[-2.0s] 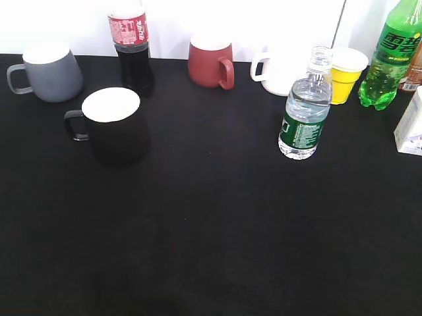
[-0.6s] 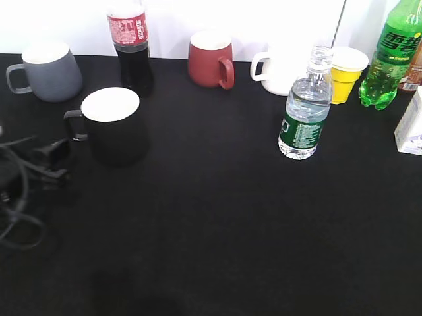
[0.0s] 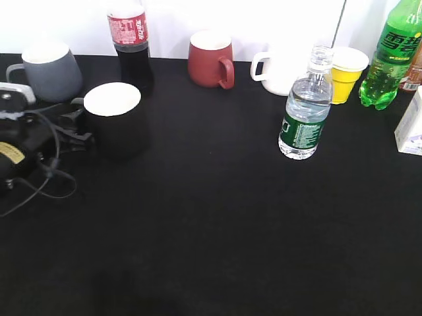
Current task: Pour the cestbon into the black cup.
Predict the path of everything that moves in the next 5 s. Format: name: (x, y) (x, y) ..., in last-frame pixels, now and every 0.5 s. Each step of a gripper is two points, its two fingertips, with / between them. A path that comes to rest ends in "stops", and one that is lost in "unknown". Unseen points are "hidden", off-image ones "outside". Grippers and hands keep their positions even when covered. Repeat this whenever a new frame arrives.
black mug with white interior: (115, 120) (128, 117) (126, 103) (125, 98) (124, 103) (124, 109) (129, 115) (203, 117) (219, 132) (223, 147) (223, 150)
clear water bottle with green label: (307, 107) (307, 107) (307, 107) (307, 107) (307, 107) (307, 107) (308, 103) (317, 33) (311, 37) (308, 44) (311, 34)
robot's left gripper: (65, 110)/(87, 112) (104, 101)/(106, 102) (108, 63)/(110, 64) (99, 64)/(101, 65) (99, 70)/(101, 71) (99, 73)/(101, 74) (100, 75)/(102, 76) (180, 87)/(182, 88) (198, 76)/(200, 77) (206, 99)/(208, 101) (205, 102)/(207, 103)
robot's right gripper: outside outside outside outside (300, 142)/(336, 136) (283, 115)/(317, 112) (283, 108)/(309, 106) (283, 39)/(315, 6) (291, 43)/outside (296, 41)/outside (304, 19)/outside

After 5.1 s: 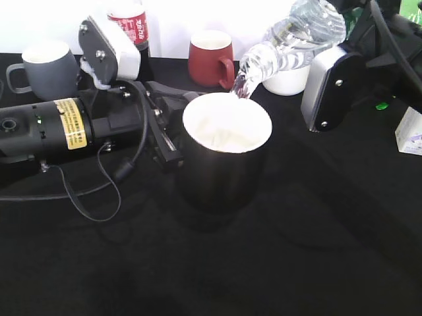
black mug with white interior: (223, 151) (217, 132) (156, 120) (126, 126) stops
clear water bottle with green label: (312, 33) (325, 18) (327, 25) (340, 35) (369, 49) (339, 102) (341, 107) stops
robot's left gripper: (205, 102)/(206, 104) (197, 86)/(198, 87) (100, 68)/(101, 68) (93, 106)/(101, 108) (45, 92)/(60, 96) (16, 57)/(33, 63) (17, 61)/(34, 67) outside outside stops
robot's right gripper: (304, 19)/outside (303, 14)/outside (294, 24)/(330, 2) (294, 24)/(329, 2) (351, 30)/(385, 36) (315, 108)/(346, 105) (318, 134)/(354, 131) (327, 113)/(367, 105) outside outside outside

